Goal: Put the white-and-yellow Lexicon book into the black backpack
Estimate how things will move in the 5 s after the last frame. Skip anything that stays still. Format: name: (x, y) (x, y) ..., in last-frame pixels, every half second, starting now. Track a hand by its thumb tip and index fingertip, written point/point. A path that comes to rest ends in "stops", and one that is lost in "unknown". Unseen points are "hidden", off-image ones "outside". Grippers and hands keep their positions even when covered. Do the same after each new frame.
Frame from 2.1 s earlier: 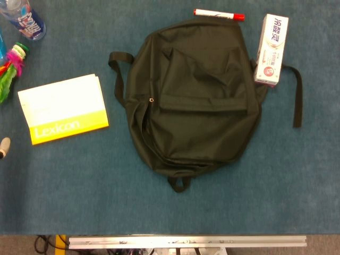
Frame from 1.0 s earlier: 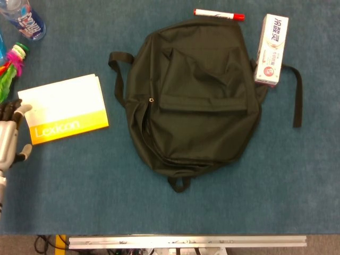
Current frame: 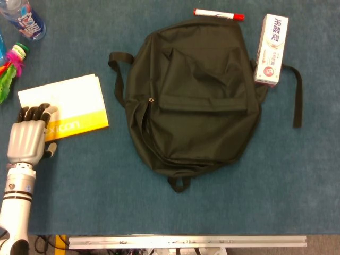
white-and-yellow Lexicon book: (64, 109) (65, 108) (65, 104) (67, 91) (72, 78) (72, 73) (63, 73) (59, 72) (71, 80) (71, 91) (63, 97)
left robot hand: (54, 144)/(56, 109) (54, 142)/(55, 108) (54, 135)/(54, 104) (50, 116)/(51, 98) (55, 101)/(56, 92) (55, 94)/(57, 88) (47, 91)/(51, 88) (44, 92)/(47, 88) (50, 101)/(53, 97) (46, 114)/(50, 110) (37, 122)/(41, 118)
right robot hand: outside outside outside outside outside outside outside outside outside (266, 157)/(248, 121) (219, 167)/(197, 135)

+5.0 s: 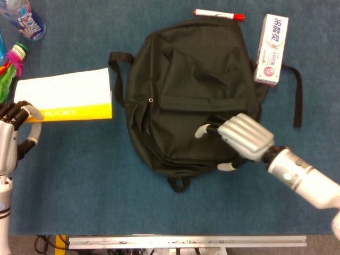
white-and-yellow Lexicon book: (63, 97) (61, 99) (61, 99) (59, 98) (85, 105) (124, 118) (162, 127) (178, 115) (168, 97) (164, 93) (171, 93)
black backpack: (192, 98) (192, 98) (192, 98) (192, 98) (191, 98) (188, 98) (184, 97) (183, 97) (182, 96) (173, 95) (171, 96)
left robot hand: (37, 122)/(41, 118) (36, 124)/(40, 121) (36, 123)/(40, 120) (35, 122)/(39, 118) (53, 126)/(57, 123) (87, 135)/(91, 132) (125, 137)/(130, 134) (144, 123)/(149, 119) (139, 104)/(142, 100) (134, 99)/(137, 96) (145, 100)/(149, 96)
right robot hand: (219, 167)/(197, 135) (200, 167)/(178, 138) (199, 152)/(182, 123) (193, 114)/(188, 108) (191, 80)/(185, 72) (180, 62)/(175, 52) (171, 58)/(166, 48) (168, 60)/(164, 50) (171, 65)/(166, 55) (170, 65)/(165, 55) (167, 65)/(162, 54)

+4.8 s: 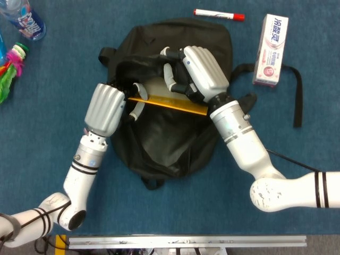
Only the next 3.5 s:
white-and-yellow Lexicon book: (169, 94) (175, 92) (170, 93) (165, 98) stops
left robot hand: (142, 103)/(146, 99) (150, 96)/(154, 92) (145, 103)/(147, 84) (141, 112)/(145, 77) (123, 120)/(127, 78) (78, 117)/(75, 70) (45, 114)/(39, 67) (30, 117)/(29, 78)
right robot hand: (167, 65)/(162, 54) (167, 65)/(162, 54) (170, 63)/(165, 53) (173, 61)/(167, 50) (173, 71)/(167, 61) (174, 106)/(163, 53) (235, 100)/(227, 54) (304, 99)/(300, 83)

